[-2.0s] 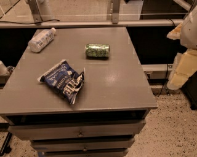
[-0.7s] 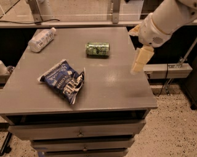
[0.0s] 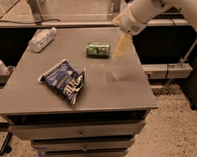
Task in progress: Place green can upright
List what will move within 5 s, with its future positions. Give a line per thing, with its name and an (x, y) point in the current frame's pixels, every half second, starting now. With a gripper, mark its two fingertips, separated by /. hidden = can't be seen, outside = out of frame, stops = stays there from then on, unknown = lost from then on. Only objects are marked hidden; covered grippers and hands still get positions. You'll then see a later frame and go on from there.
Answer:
green can: (98, 49) (98, 49) (98, 49) (98, 49) (98, 49) (98, 49) (99, 48) (101, 42) (102, 37) (102, 33) (102, 29)
robot gripper: (116, 58)/(112, 22) (106, 56)/(106, 23) (99, 55)/(102, 26) (96, 58)/(99, 29) (94, 58)/(97, 36) (93, 57)/(96, 42) (94, 56)/(96, 42) (95, 50)/(98, 36) (96, 45)/(98, 32) (96, 40)/(97, 28) (95, 36)/(97, 24)

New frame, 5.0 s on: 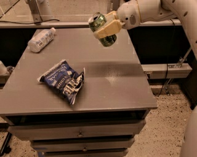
green can: (102, 29) (104, 30) (104, 33) (104, 38) (103, 42) (105, 46) (112, 51) (116, 57) (118, 59) stops
robot gripper: (95, 36)/(97, 24) (96, 36)/(98, 24) (96, 38)/(98, 26) (96, 42)/(98, 29) (96, 46)/(98, 33) (99, 50)/(100, 38) (105, 56)/(106, 43) (109, 61)/(111, 48) (111, 62)/(113, 50) (112, 63)/(114, 49) (114, 66)/(117, 47)

